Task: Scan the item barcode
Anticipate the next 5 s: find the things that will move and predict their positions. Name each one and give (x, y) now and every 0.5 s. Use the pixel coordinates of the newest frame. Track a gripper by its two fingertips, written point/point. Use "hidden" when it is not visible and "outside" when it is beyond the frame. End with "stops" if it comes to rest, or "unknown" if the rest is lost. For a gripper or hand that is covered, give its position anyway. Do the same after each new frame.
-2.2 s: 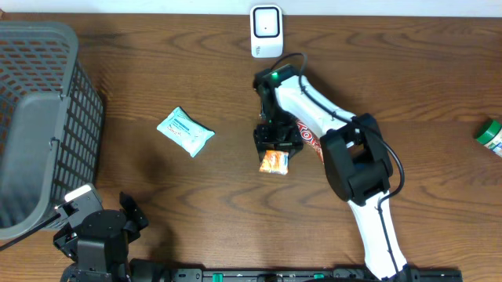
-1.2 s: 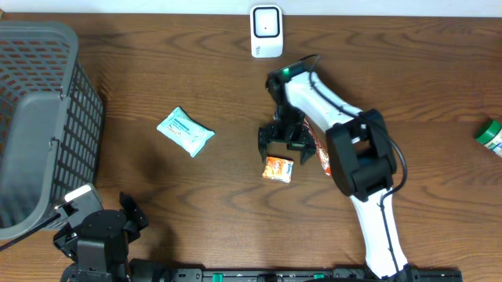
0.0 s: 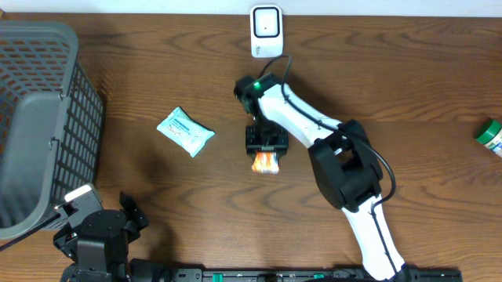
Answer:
small orange packet: (266, 162) (270, 130) (271, 134) (272, 138) (274, 142) (284, 153) (284, 154) (276, 128) (270, 73) hidden hidden
robot's right gripper: (256, 154)/(275, 155) (259, 123)/(292, 120) (255, 130)/(289, 128) (256, 131)/(278, 131) (263, 143)/(284, 143) (273, 153)/(295, 158) (271, 156)/(293, 161) (262, 130)/(281, 132) (259, 66)/(276, 66) outside (256, 15)/(276, 13)

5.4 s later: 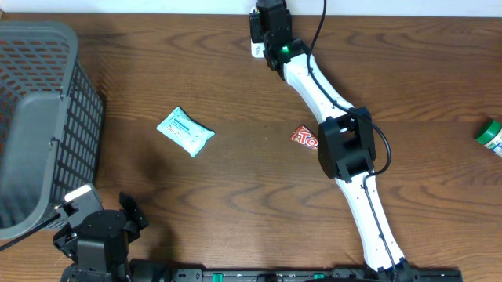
small orange packet: hidden hidden hidden (451, 120) (456, 122) (460, 123) stops
red candy bar: (323, 150) (323, 150) (323, 150) (323, 150) (323, 150) (323, 150) (323, 150) (326, 152) (312, 156) (286, 161) (263, 152)
robot's right gripper: (257, 14)/(276, 12) (295, 26)/(314, 22) (406, 68)/(428, 68) (449, 118)/(485, 133) (429, 71)/(463, 88) (334, 91)/(363, 99) (298, 138)/(332, 129) (302, 150)/(322, 141) (307, 148)/(315, 143) (296, 153)/(296, 153) (250, 142)/(250, 142)

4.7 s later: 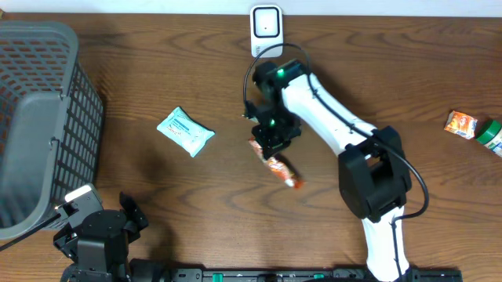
red candy bar: (275, 163) (255, 145) (245, 133) (238, 135) (246, 148) (267, 147) (271, 148) (274, 150) (278, 153) stops
robot's right gripper: (265, 158)/(265, 158) (248, 138)/(248, 138) (243, 126)/(243, 126) (237, 131)/(237, 131) (245, 144)/(245, 144) (273, 138)/(280, 128) (286, 124)/(286, 124) (260, 127)/(260, 127) (264, 139)/(264, 139) (279, 125)/(279, 125) (278, 143)/(278, 143)

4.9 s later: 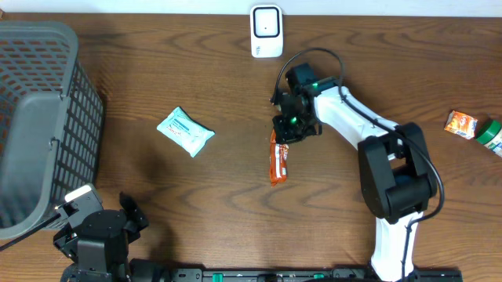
red candy bar: (278, 154) (281, 155) (281, 159) (282, 163) (282, 165) (283, 167) (283, 169) (282, 172) (279, 172) (279, 169) (284, 166)
robot's right gripper: (278, 141)/(278, 141) (282, 130)/(282, 130) (286, 138)/(286, 138) (287, 140)/(287, 140) (281, 168)/(281, 168) (270, 163)/(286, 159) (267, 160)/(301, 162) (274, 176)/(301, 185) (276, 174)/(288, 178) (279, 177)/(279, 177) (285, 166)/(285, 166)

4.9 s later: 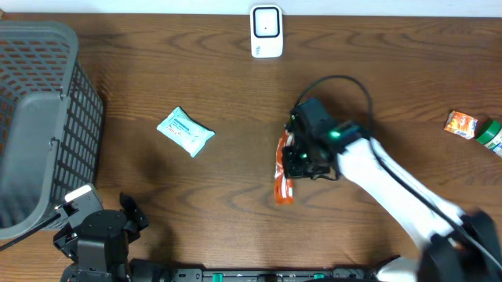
red candy bar: (284, 167) (284, 164) (280, 169) (281, 148) (291, 83) (295, 32) (287, 13) (289, 22) (290, 29) (317, 21) (387, 87)
robot's right gripper: (286, 169)/(286, 169) (285, 168)/(285, 168) (269, 175)/(269, 175) (281, 158)/(281, 158) (291, 74)/(291, 74) (302, 15)/(302, 15) (289, 12)/(289, 12) (292, 21)/(292, 21) (293, 28)/(293, 28) (313, 17)/(313, 17) (410, 70)/(410, 70)

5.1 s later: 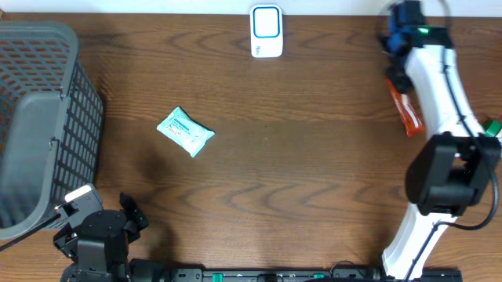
red candy bar: (403, 104) (415, 110) stops
light blue wipes pack: (185, 132) (185, 132) (185, 132) (185, 132) (182, 129) (177, 125) (177, 125) (177, 125) (177, 125) (181, 126) (186, 127)
robot's right gripper: (424, 82)/(424, 82) (419, 111)/(454, 115) (283, 94)/(312, 93) (195, 134)/(227, 141) (164, 132)/(191, 152) (165, 130)/(192, 152) (184, 145)/(217, 144) (181, 127)/(208, 112) (173, 126)/(199, 110) (175, 128)/(191, 118) (179, 128)/(181, 127)

